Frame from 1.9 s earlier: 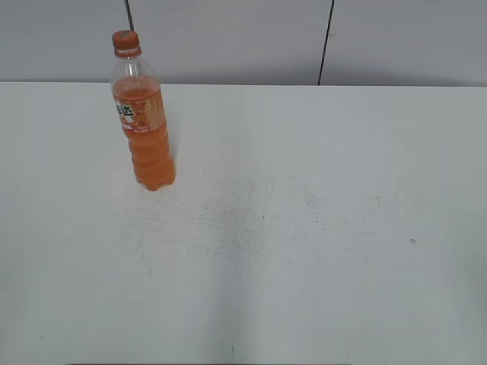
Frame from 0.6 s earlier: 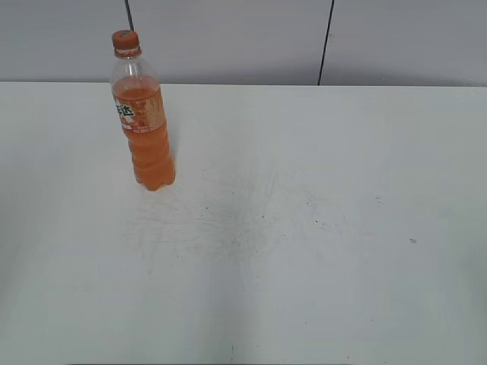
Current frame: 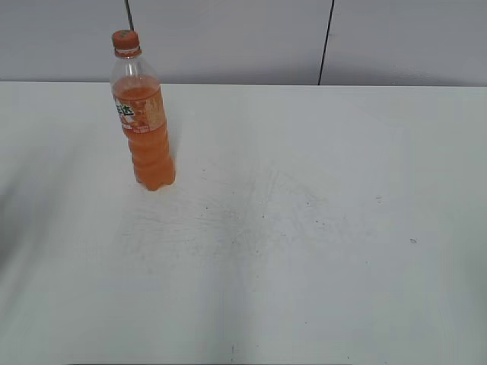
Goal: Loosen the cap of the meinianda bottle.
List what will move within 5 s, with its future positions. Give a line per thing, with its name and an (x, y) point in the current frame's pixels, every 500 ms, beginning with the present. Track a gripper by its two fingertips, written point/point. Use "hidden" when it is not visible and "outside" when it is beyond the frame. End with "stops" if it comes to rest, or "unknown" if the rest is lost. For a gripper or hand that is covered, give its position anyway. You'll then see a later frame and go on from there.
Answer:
orange soda bottle: (143, 118) (143, 118) (143, 118) (143, 118) (144, 118) (146, 117) (147, 116) (169, 112) (227, 124) (241, 145) (240, 151)
orange bottle cap: (126, 40) (126, 40) (126, 40) (126, 40) (127, 40) (130, 39) (133, 38) (159, 31) (224, 41) (241, 67) (240, 74)
robot's left gripper: outside (2, 96)/(35, 106) (60, 120)/(86, 143) (104, 106)/(128, 132) (145, 110)/(156, 136) (172, 120)/(176, 136) (172, 119)/(177, 135) (192, 116)/(197, 131) (257, 127)/(263, 145) (266, 148)/(271, 169) (265, 154)/(271, 174)

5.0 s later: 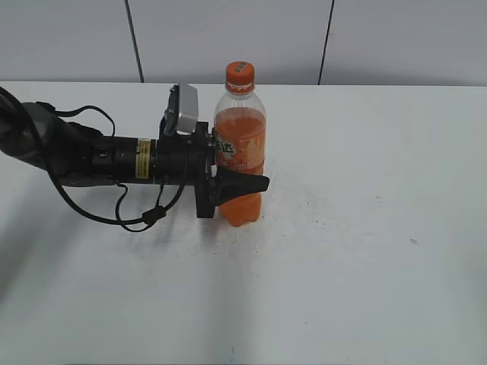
robot's right gripper: outside outside outside outside outside outside (369, 20)/(410, 32) (231, 43)/(274, 55) (219, 58)/(262, 66) (221, 69)/(256, 74) (229, 73)/(253, 77)

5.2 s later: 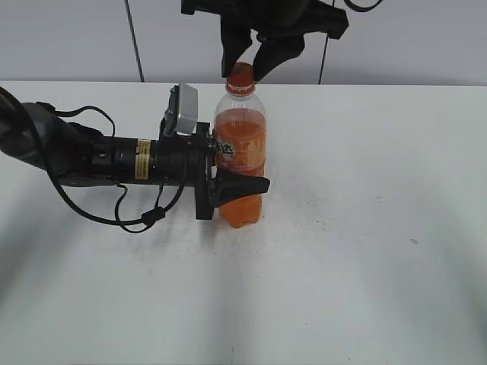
orange bottle cap: (240, 74) (240, 75) (240, 75) (245, 70) (253, 59) (323, 71) hidden hidden (476, 234) (465, 241) (455, 244)
robot's right gripper: (229, 74)/(253, 76) (232, 80)/(249, 70) (239, 87)/(247, 70) (239, 89)/(241, 71) (244, 70)/(248, 51) (293, 42)/(310, 29) (427, 139)/(447, 136) outside (465, 241)/(483, 242) (454, 240)/(485, 242) (448, 221)/(481, 225)

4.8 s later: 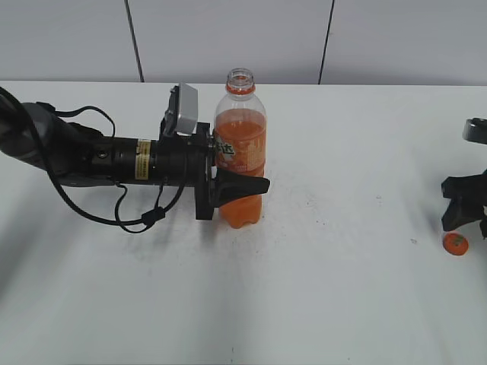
robot's left gripper: (266, 155)/(271, 176) (265, 149)/(272, 178) (265, 105)/(272, 136) (255, 22)/(262, 60) outside (70, 32)/(113, 48) (37, 98)/(83, 103) (17, 162)/(66, 167) outside/(14, 215) outside outside
robot's right gripper: (449, 232)/(481, 235) (455, 203)/outside (466, 177)/outside (474, 163)/outside outside outside outside outside outside outside outside

